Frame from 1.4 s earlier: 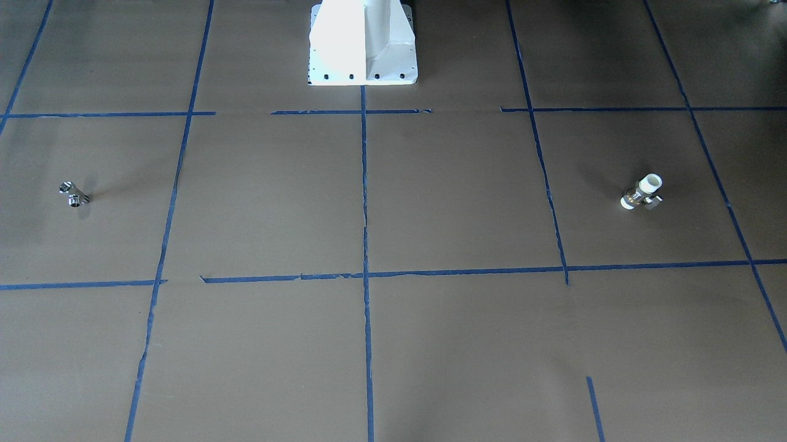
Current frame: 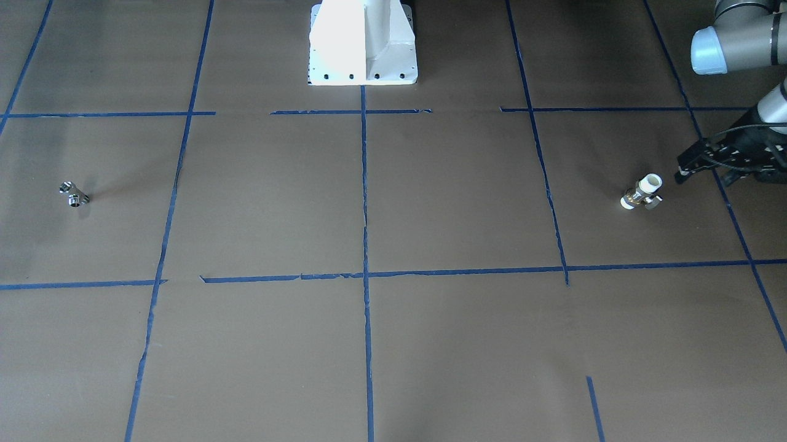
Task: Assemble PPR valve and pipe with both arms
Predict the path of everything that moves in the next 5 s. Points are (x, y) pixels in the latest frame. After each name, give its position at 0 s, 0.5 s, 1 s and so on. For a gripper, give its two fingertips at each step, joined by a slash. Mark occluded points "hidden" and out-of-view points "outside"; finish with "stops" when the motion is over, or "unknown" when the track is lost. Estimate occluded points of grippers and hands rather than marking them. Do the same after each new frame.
white PPR valve: (642, 192) (642, 192) (642, 192) (642, 192) (631, 190) (570, 184) (509, 178) (447, 172) (373, 183) (364, 184) (366, 185)
robot's left gripper: (722, 182)/(679, 180) (683, 186)/(641, 186) (673, 186)/(631, 185) (670, 186)/(631, 186) (656, 188)/(639, 188) (649, 181)/(632, 181) (591, 169)/(575, 170) (458, 165)/(441, 167) (382, 177)/(365, 181) (370, 180)/(353, 184) (373, 183)/(357, 187)

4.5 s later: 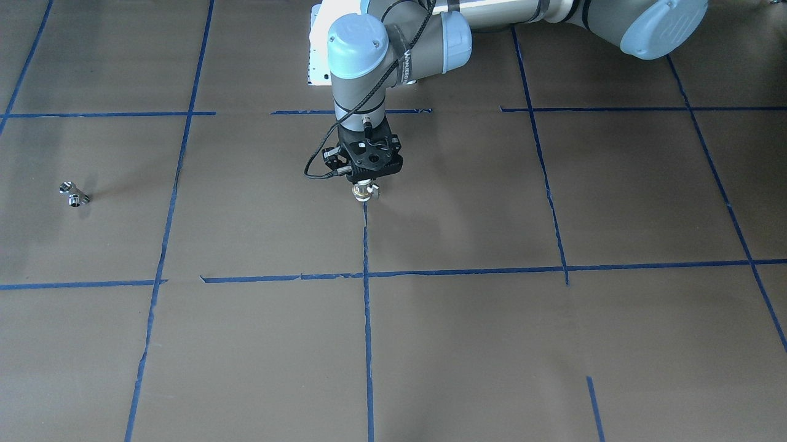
robot's left gripper: (370, 180)/(354, 184) (374, 183)/(357, 187) (386, 178)/(349, 186) (418, 169)/(373, 173) (514, 172)/(468, 167) (707, 179)/(655, 168) outside/(786, 129) outside stops
robot's right gripper: outside outside outside outside outside outside outside outside (57, 190)/(11, 200) (81, 188)/(35, 199) (88, 185)/(42, 195)

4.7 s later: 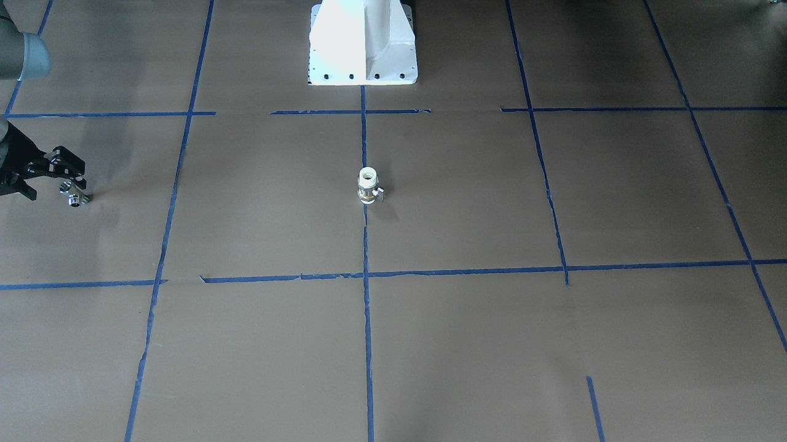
chrome pipe fitting: (74, 194) (74, 194) (75, 194) (77, 193) (100, 195) (159, 191) (235, 179) (312, 168) (343, 163) (354, 162) (364, 160)
robot's right gripper: (84, 187)/(38, 197) (90, 184)/(45, 195) (92, 185)/(49, 195) (84, 190)/(69, 194) (102, 187)/(88, 192) (162, 193)/(147, 198) (261, 173)/(246, 175) (332, 162)/(317, 160) (368, 167)/(354, 162) (375, 162)/(362, 156) (373, 162)/(360, 156)

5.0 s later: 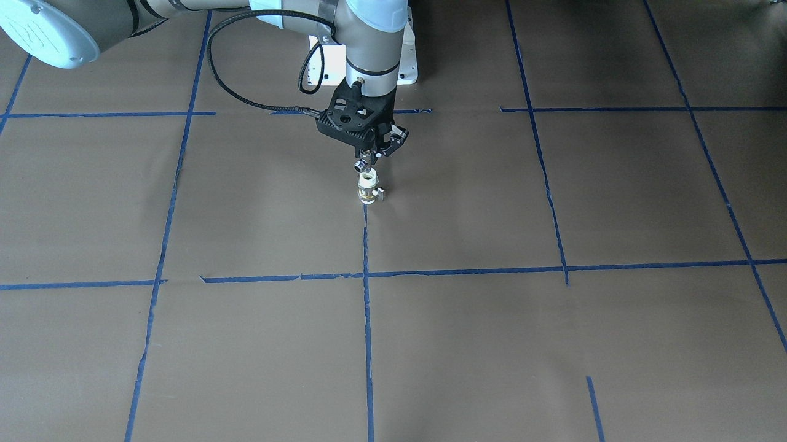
robot's right gripper: (373, 162)/(360, 156) (374, 164)/(361, 159) (374, 166)/(361, 161) (374, 166)/(361, 161) (374, 165)/(361, 160) (373, 171)/(361, 166) (377, 176)/(358, 168) (387, 179)/(345, 164) (324, 215)/(275, 205) (167, 230)/(108, 233) outside

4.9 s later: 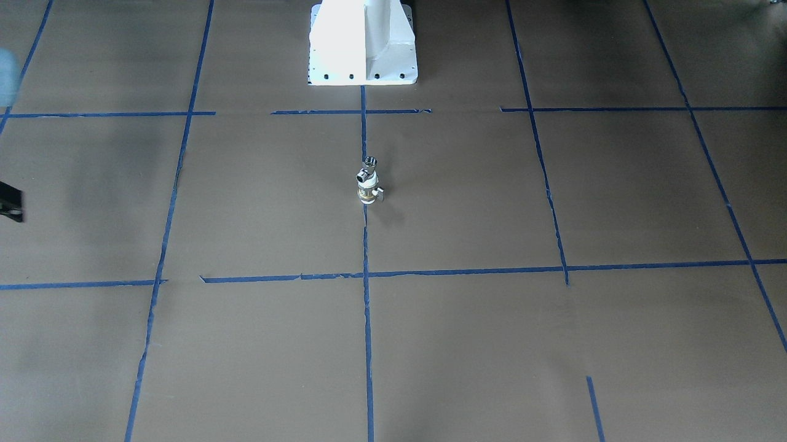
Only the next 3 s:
robot's right gripper: (22, 218)/outside outside outside outside outside outside outside

